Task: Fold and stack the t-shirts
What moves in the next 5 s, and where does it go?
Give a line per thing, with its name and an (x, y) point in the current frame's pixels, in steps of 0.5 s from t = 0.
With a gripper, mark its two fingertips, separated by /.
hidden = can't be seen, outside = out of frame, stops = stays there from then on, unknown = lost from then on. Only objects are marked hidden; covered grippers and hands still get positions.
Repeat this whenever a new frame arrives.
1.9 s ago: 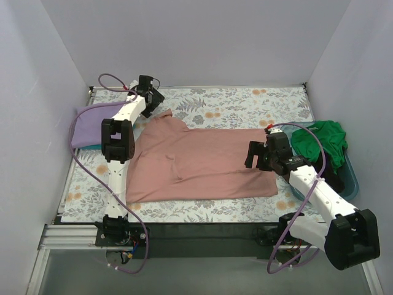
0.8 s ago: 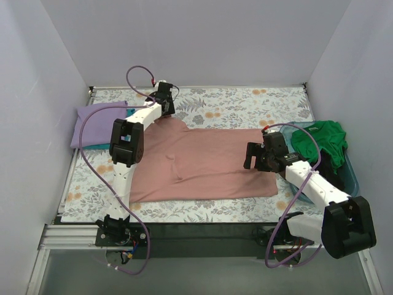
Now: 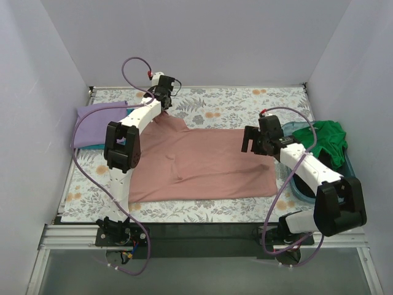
pink t-shirt: (199, 162) (199, 162) (199, 162) (199, 162) (199, 163) (200, 165) (200, 170) (200, 171) stops
robot's left gripper: (160, 107)/(161, 107) (156, 111)/(157, 110) (153, 118)/(154, 117) (151, 126)/(152, 126) (151, 129)/(151, 128) (147, 133)/(148, 132) (143, 149)/(144, 149) (142, 159)/(143, 158) (142, 171)/(143, 170) (135, 188)/(146, 174) (145, 175)/(160, 158)
robot's right gripper: (243, 148)/(263, 151) (245, 124)/(264, 128) (248, 126)/(266, 131) (253, 126)/(266, 131) (261, 129)/(263, 130) (261, 136)/(261, 136) (264, 140)/(264, 140) (265, 143)/(265, 143) (267, 149)/(267, 149) (265, 156)/(277, 160) (211, 159)/(227, 152)

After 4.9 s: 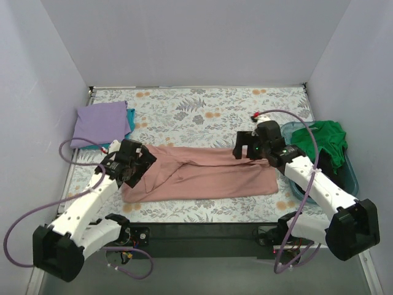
robot's left gripper: (140, 178)/(154, 160) (141, 168)/(153, 151) (141, 166)/(152, 149) (139, 167)/(150, 150) (138, 168)/(149, 151) (135, 171)/(147, 154) (131, 174)/(144, 157) (135, 167)/(145, 153) (141, 162)/(141, 161) (130, 153)/(131, 152) (122, 156)/(133, 141)
robot's right gripper: (233, 152)/(252, 151) (170, 163)/(178, 150) (158, 163)/(161, 156) (160, 162)/(160, 162) (162, 171)/(162, 171) (173, 181)/(173, 181) (178, 196)/(185, 180) (202, 168)/(218, 163) (229, 163)/(247, 164) (235, 165)/(253, 167) (236, 162)/(254, 162)

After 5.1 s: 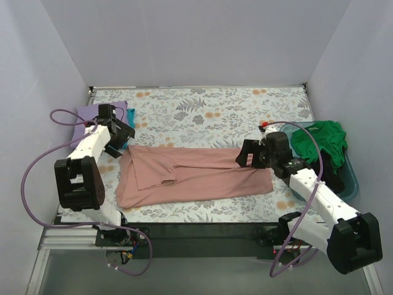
pink t-shirt: (192, 175) (193, 175) (197, 176) (198, 176) (198, 170) (200, 159) stops
robot's left gripper: (122, 154)/(133, 138) (138, 163)/(152, 148) (137, 173)/(152, 159) (144, 169)/(158, 154) (153, 160)/(167, 148) (183, 113)/(196, 101) (200, 110)/(210, 97) (197, 108)/(209, 97) (178, 126)/(197, 115) (171, 210)/(190, 203) (185, 223)/(194, 220)
robot's right gripper: (236, 159)/(254, 160) (235, 159)/(254, 161) (245, 163)/(264, 165) (244, 164)/(263, 166) (238, 172)/(255, 173) (213, 202)/(228, 199) (198, 227)/(212, 217) (203, 225)/(219, 214) (221, 200)/(239, 196) (231, 213)/(241, 211) (227, 216)/(233, 215)

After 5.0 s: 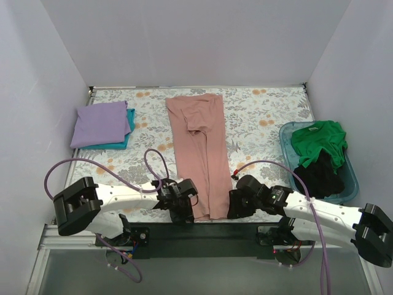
pink t-shirt: (201, 157) (201, 157) (203, 160) (204, 160) (202, 152) (201, 143) (201, 140) stops
robot's left gripper: (186, 224)/(193, 222) (187, 222)/(188, 222) (181, 221)/(182, 221) (181, 222)/(182, 222) (186, 200)/(187, 199) (186, 169)/(187, 168) (181, 156)/(182, 155) (179, 151)/(180, 150) (173, 150)/(183, 142) (166, 171)/(182, 158) (173, 182)/(184, 174)
robot's right gripper: (227, 217)/(233, 215) (230, 214)/(230, 214) (242, 221)/(242, 221) (243, 220)/(243, 220) (231, 188)/(231, 188) (227, 154)/(227, 154) (226, 140)/(226, 140) (227, 137)/(227, 137) (222, 132)/(233, 132) (225, 156)/(242, 156) (227, 172)/(241, 173)

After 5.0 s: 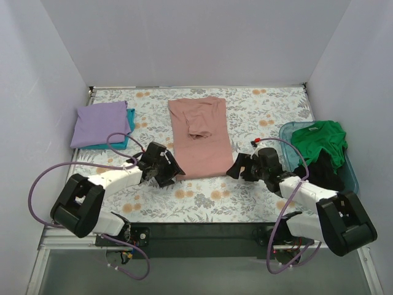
pink t-shirt: (201, 138) (201, 138) (200, 147) (201, 164) (200, 163) (201, 149) (202, 146) (201, 143) (201, 140) (202, 138) (203, 137)
robot's left gripper: (174, 182)/(184, 174) (181, 178)/(183, 176) (179, 188)/(179, 188) (178, 208)/(179, 207) (181, 198)/(182, 197) (181, 163)/(182, 162) (175, 141)/(175, 140) (171, 135)/(172, 134) (169, 132)/(170, 131) (166, 133)/(175, 124) (164, 134)/(178, 122)
robot's right gripper: (227, 172)/(240, 173) (228, 170)/(232, 171) (230, 181)/(231, 181) (234, 203)/(234, 203) (232, 186)/(232, 186) (233, 146)/(234, 146) (230, 124)/(230, 124) (224, 118)/(224, 118) (219, 116)/(219, 116) (223, 112)/(224, 112) (219, 112)/(233, 116)

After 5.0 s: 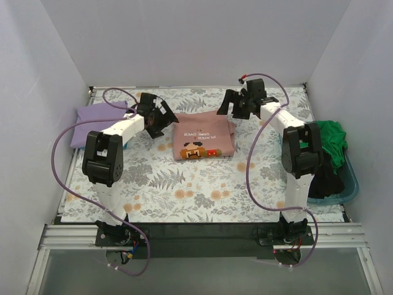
pink t-shirt: (203, 136) (203, 140) (203, 156) (203, 172) (205, 172) (208, 172) (194, 158) (175, 141) (145, 118) (120, 106) (107, 103)
robot's left gripper: (164, 134)/(179, 122) (178, 137)/(193, 126) (178, 165)/(194, 154) (167, 181)/(184, 169) (166, 185)/(182, 174) (180, 176)/(188, 172) (186, 166)/(188, 165) (156, 132)/(157, 132) (130, 100)/(132, 101) (107, 87)/(108, 88) (90, 90)/(92, 90)
robot's right gripper: (217, 113)/(232, 116) (208, 129)/(221, 131) (209, 157)/(222, 157) (214, 176)/(227, 175) (227, 174)/(240, 172) (228, 176)/(242, 175) (232, 175)/(248, 175) (236, 176)/(253, 175) (240, 176)/(258, 176) stops

